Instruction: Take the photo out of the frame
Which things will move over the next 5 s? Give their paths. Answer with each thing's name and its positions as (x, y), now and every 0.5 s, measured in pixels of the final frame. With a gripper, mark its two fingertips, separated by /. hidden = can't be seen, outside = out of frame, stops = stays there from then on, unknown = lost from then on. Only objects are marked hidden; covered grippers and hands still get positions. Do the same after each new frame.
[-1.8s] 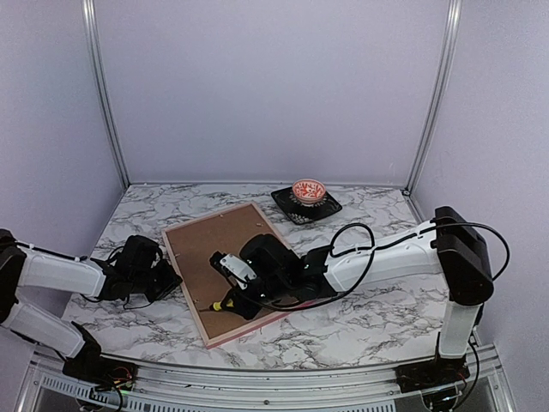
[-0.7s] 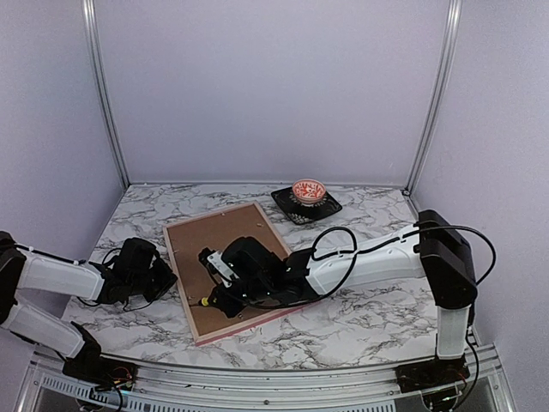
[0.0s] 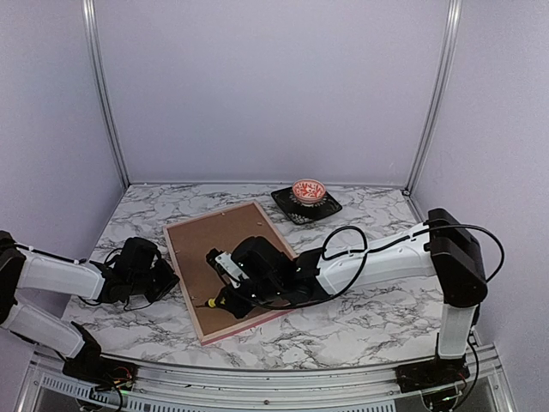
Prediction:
yellow screwdriver: (217, 302) (211, 295) (210, 293) (210, 292) (209, 289) (208, 286) (213, 283) (216, 281) (227, 254) (242, 239) (252, 236)
robot's left gripper: (178, 281)/(179, 280) (178, 281)/(179, 280) (178, 280)/(178, 280) (179, 280)/(179, 280) (179, 279)/(179, 279) (180, 279)/(180, 279) (183, 281)/(183, 281) (184, 281)/(184, 281) (173, 258)/(178, 254) (159, 214)/(169, 207) (172, 214)/(180, 209)
robot's right gripper: (217, 304)/(221, 301) (212, 296)/(216, 293) (211, 292)/(215, 290) (211, 291)/(215, 289) (211, 288)/(215, 286) (208, 283)/(212, 281) (210, 282)/(215, 280) (216, 279)/(221, 278) (224, 255)/(229, 253) (241, 238)/(246, 236) (250, 234)/(255, 233)

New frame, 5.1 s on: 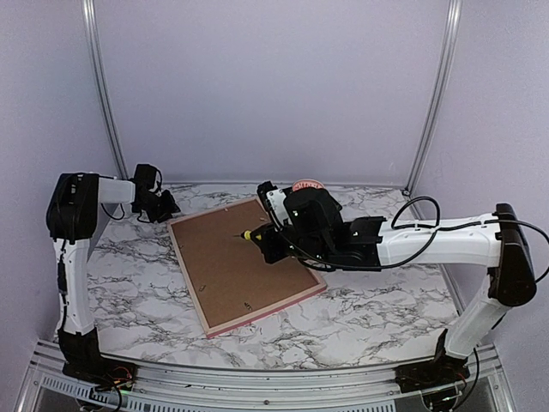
pink picture frame: (239, 261) (270, 277) (285, 283) (287, 283) (284, 281) stops
brown backing board: (239, 259) (270, 276) (285, 282) (287, 282) (284, 280) stops
yellow screwdriver: (254, 235) (258, 248) (253, 274) (253, 287) (250, 288) (248, 287) (245, 282) (242, 284) (239, 278) (245, 277) (243, 279)
robot's left gripper: (172, 216)/(180, 211) (174, 243)/(181, 237) (178, 264)/(189, 257) (182, 274)/(196, 268) (182, 272)/(194, 267) (177, 267)/(188, 261) (181, 268)/(189, 264) stops
robot's right gripper: (252, 235)/(257, 234) (258, 245)/(263, 243) (249, 273)/(253, 270) (253, 290)/(256, 286) (247, 287)/(250, 284) (246, 286)/(250, 283) (244, 280)/(248, 277) (239, 285)/(243, 283) (238, 278)/(242, 275) (241, 276)/(244, 274) (240, 288)/(244, 285)

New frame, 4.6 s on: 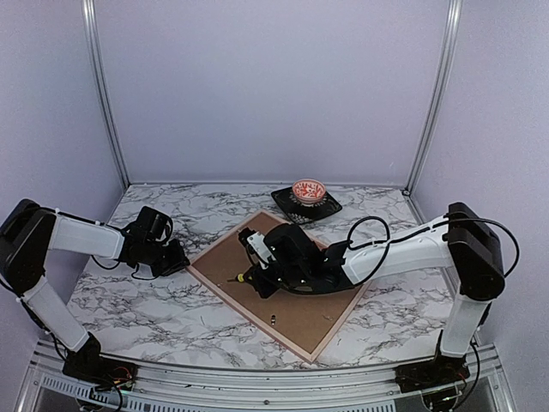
yellow screwdriver: (247, 277) (242, 280) (238, 283) (242, 284) (243, 282) (238, 280) (238, 280) (236, 276) (240, 258) (247, 227) (248, 228)
robot's right gripper: (245, 277)/(249, 275) (239, 287)/(242, 284) (236, 282)/(240, 280) (241, 284)/(245, 281) (244, 285)/(248, 282) (238, 280)/(242, 277) (237, 280)/(241, 278) (236, 276)/(240, 274) (237, 257)/(241, 255) (249, 227)/(253, 225) (247, 229)/(251, 228)

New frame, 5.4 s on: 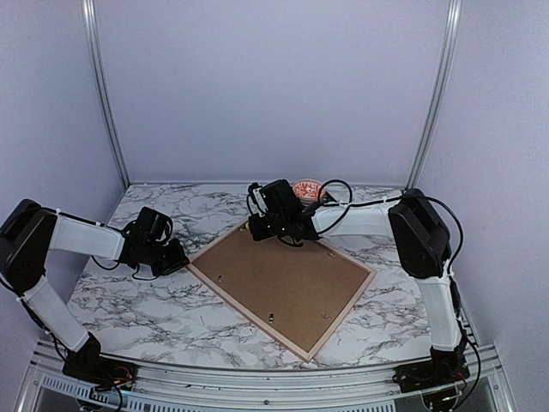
pink picture frame: (282, 279) (282, 279) (282, 279) (282, 279) (282, 279) (282, 279) (282, 279) (282, 279) (282, 279) (270, 286) (237, 282)
brown backing board: (282, 278) (282, 278) (282, 278) (282, 278) (282, 278) (282, 278) (282, 278) (282, 278) (282, 278) (270, 285) (237, 281)
yellow screwdriver: (252, 225) (263, 220) (280, 213) (313, 218) (348, 223) (384, 228) (353, 240) (337, 238) (337, 238) (337, 238) hidden
robot's left gripper: (184, 266)/(189, 263) (184, 266)/(189, 263) (184, 266)/(190, 263) (184, 239)/(200, 230) (179, 242)/(199, 232) (179, 243)/(199, 234) (178, 253)/(198, 243) (175, 277)/(195, 266) (180, 277)/(198, 266) (184, 274)/(201, 261) (181, 231)/(198, 218)
robot's right gripper: (253, 225)/(257, 224) (263, 219)/(268, 218) (277, 212)/(281, 211) (357, 209)/(361, 211) (380, 220)/(382, 223) (384, 226)/(387, 228) (374, 235)/(383, 238) (354, 243)/(369, 245) (356, 260)/(369, 262) (337, 273)/(350, 275) (287, 280)/(302, 280)

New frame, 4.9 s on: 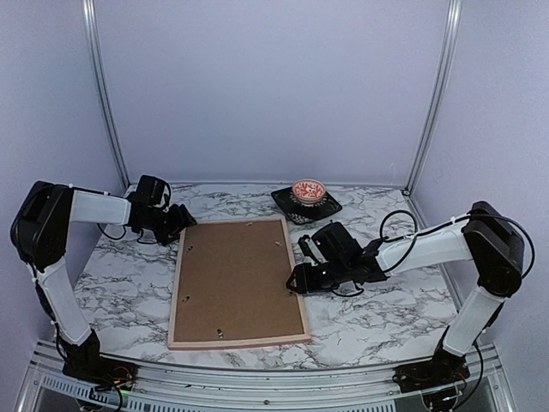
pink picture frame: (238, 282) (235, 282) (235, 282) (236, 281) (234, 278) (230, 273) (230, 271) (226, 265) (211, 242) (186, 219) (173, 233)
brown backing board: (238, 281) (235, 281) (235, 281) (236, 279) (234, 276) (230, 272) (230, 270) (226, 263) (209, 241) (182, 220) (172, 235)
robot's left gripper: (180, 236)/(196, 223) (187, 228)/(213, 226) (213, 275)/(243, 294) (229, 300)/(253, 330) (251, 313)/(269, 347) (254, 312)/(270, 347) (256, 304)/(271, 331) (262, 310)/(267, 319) (246, 282)/(252, 288) (182, 225)/(192, 225) (146, 259)/(149, 253)
robot's right gripper: (288, 284)/(303, 284) (290, 282)/(303, 281) (292, 288)/(303, 287) (290, 283)/(294, 283) (288, 277)/(292, 277) (286, 267)/(290, 267) (286, 268)/(290, 268) (282, 261)/(286, 260) (259, 215)/(283, 217) (287, 194)/(309, 197) (283, 218)/(303, 218)

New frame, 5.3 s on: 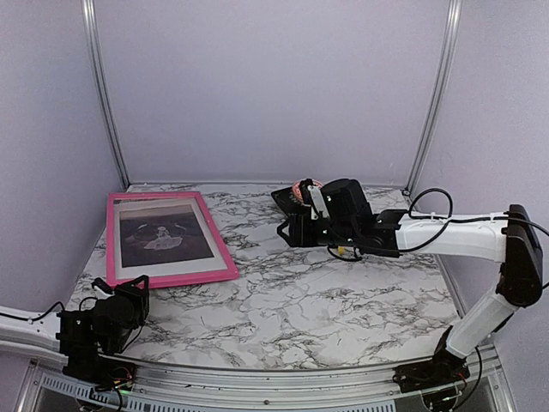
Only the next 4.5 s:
pink picture frame: (166, 239) (183, 249) (190, 255) (190, 255) (190, 255) (190, 253) (199, 242) (248, 245) (327, 264) (352, 267)
brown backing board: (166, 242) (173, 254) (174, 259) stops
photo with white border: (164, 238) (175, 247) (181, 253) stops
robot's left gripper: (147, 284)/(147, 278) (167, 319)/(170, 289) (150, 307)/(171, 278) (116, 263)/(142, 247) (128, 263)/(142, 256) (133, 262)/(140, 259) (132, 253)/(138, 251) (190, 233)/(197, 232) (275, 256)/(282, 256) (296, 259)/(303, 260)
robot's right gripper: (278, 230)/(297, 230) (266, 252)/(283, 249) (255, 250)/(275, 245) (242, 250)/(261, 243) (239, 251)/(254, 245) (238, 252)/(248, 248) (241, 243)/(247, 241) (310, 245)/(317, 244) (381, 294)/(398, 293) (385, 297)/(417, 297)

